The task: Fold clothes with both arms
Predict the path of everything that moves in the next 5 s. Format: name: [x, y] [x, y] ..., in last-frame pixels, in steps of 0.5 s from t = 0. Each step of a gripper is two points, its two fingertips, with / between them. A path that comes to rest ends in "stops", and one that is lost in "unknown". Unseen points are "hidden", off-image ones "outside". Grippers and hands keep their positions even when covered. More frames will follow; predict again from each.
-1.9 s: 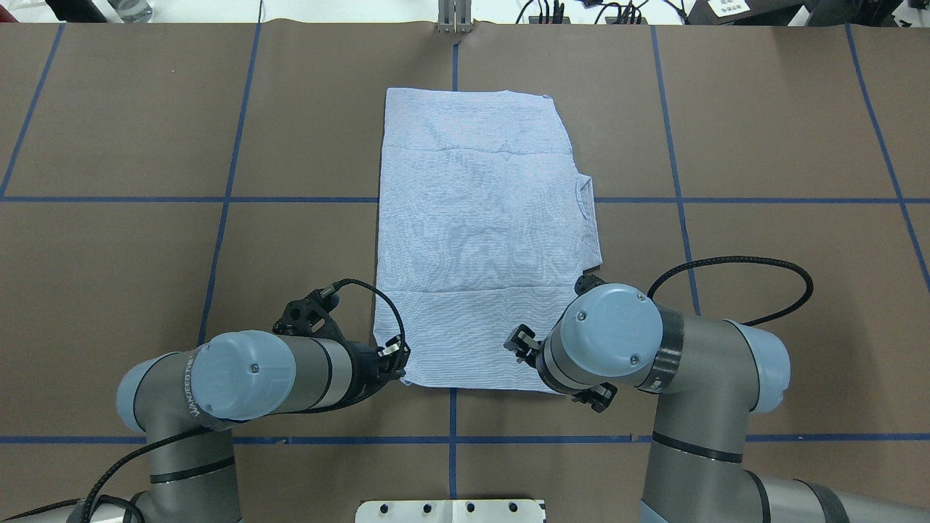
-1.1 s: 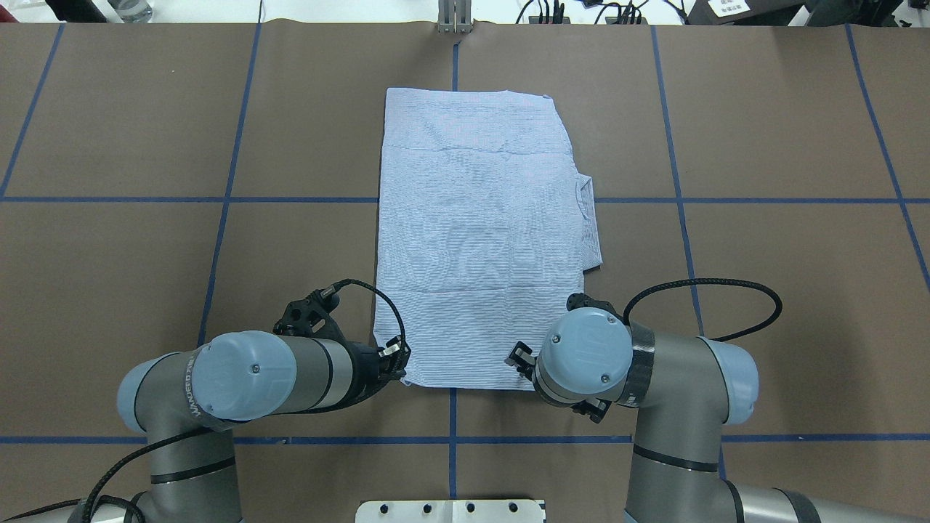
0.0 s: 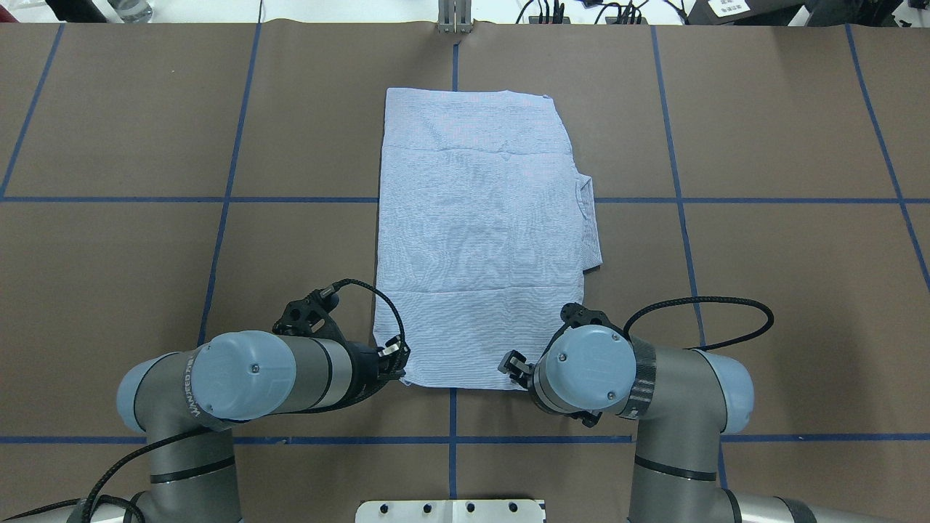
light blue striped shirt: [484, 240] [484, 240] [484, 240] [484, 240] [485, 240] [485, 239] [483, 251] [479, 308] [482, 358] [479, 359] [477, 335]
robot's left gripper: [400, 370]/[401, 369] [400, 370]/[401, 369] [400, 369]/[401, 369] [400, 369]/[401, 368] [400, 369]/[401, 368] [401, 366]/[402, 365] [396, 376]/[397, 376] [401, 431]/[402, 431] [392, 494]/[393, 493] [382, 500]/[383, 499] [388, 375]/[389, 375]
robot's right gripper: [518, 377]/[566, 408] [521, 377]/[566, 405] [522, 377]/[567, 405] [525, 379]/[562, 402] [537, 384]/[545, 390] [538, 373]/[540, 374] [543, 386]/[544, 387] [537, 442]/[538, 443] [562, 499]/[564, 500] [567, 471]/[569, 472] [542, 359]/[543, 360]

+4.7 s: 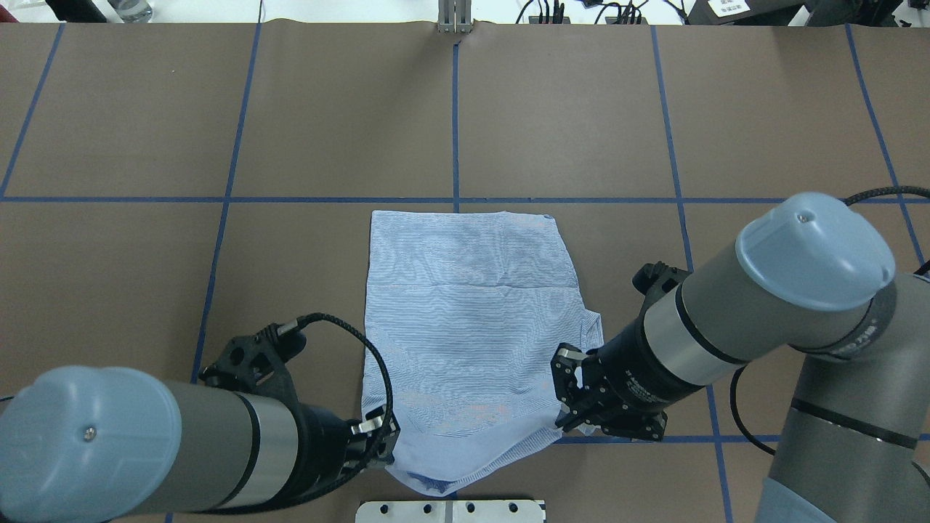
light blue striped shirt: [475, 343] [479, 329] [482, 315] [478, 307] [477, 302] [477, 296] [477, 291] stops
robot's left gripper: [386, 452]/[388, 452] [387, 326]/[388, 326] [381, 276]/[382, 276] [386, 251]/[387, 250] [383, 229]/[384, 229] [384, 221]/[384, 220] [393, 215]/[394, 215] [391, 215]/[391, 214] [389, 215]/[393, 211] [340, 179]/[375, 151] [314, 183]/[356, 150]
robot's right gripper: [560, 421]/[562, 423] [540, 329]/[541, 330] [546, 294]/[548, 295] [536, 270]/[537, 270] [526, 238]/[528, 239] [521, 217]/[523, 218] [516, 209]/[517, 210] [519, 212]/[520, 213] [510, 212]/[517, 216] [494, 180]/[536, 211] [499, 203]/[545, 234]

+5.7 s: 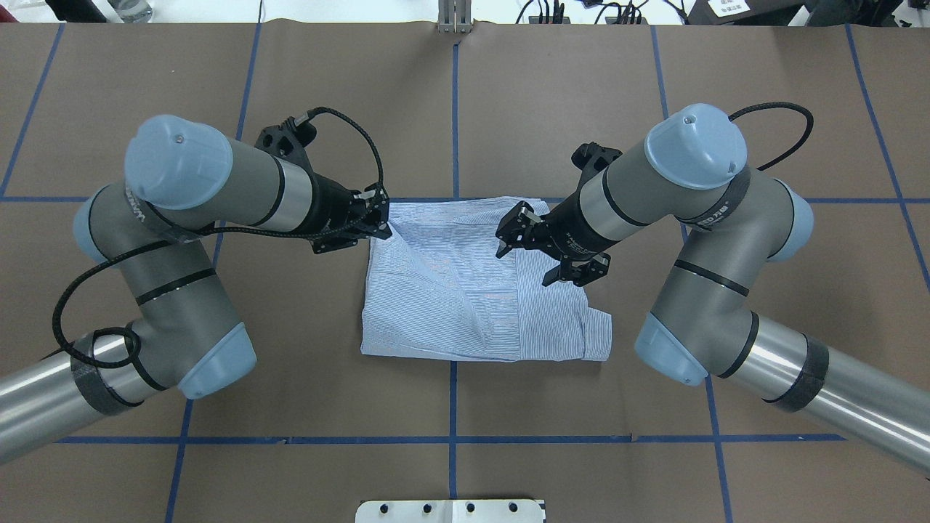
robot's left gripper: [391, 241]/[396, 238] [415, 296]/[415, 296] [408, 304]/[408, 304] [401, 304]/[401, 304] [389, 304]/[389, 304] [385, 313]/[385, 313] [391, 329]/[391, 328] [377, 300]/[393, 291] [295, 208]/[349, 189] [130, 145]/[190, 147] outside
robot's right gripper: [500, 255]/[542, 280] [497, 271]/[533, 291] [508, 311]/[527, 320] [517, 327]/[536, 336] [521, 327]/[541, 337] [521, 323]/[542, 334] [524, 313]/[547, 324] [542, 238]/[584, 264] [630, 172]/[679, 188] [765, 138]/[822, 135] outside

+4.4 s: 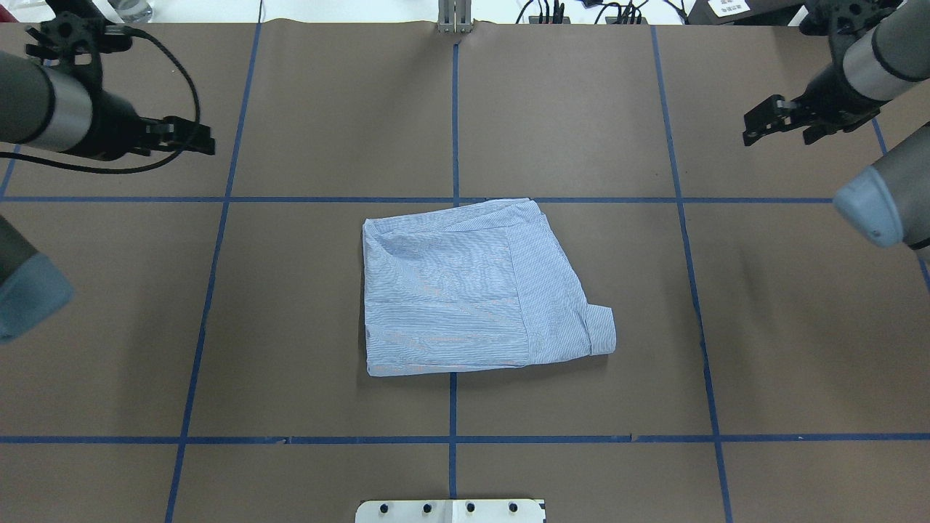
robot's left gripper: [154, 149]/[213, 148] outside/[7, 146] outside outside outside outside outside outside outside outside outside
robot's right gripper: [747, 141]/[803, 140] [924, 145]/outside outside outside outside outside outside outside outside stops

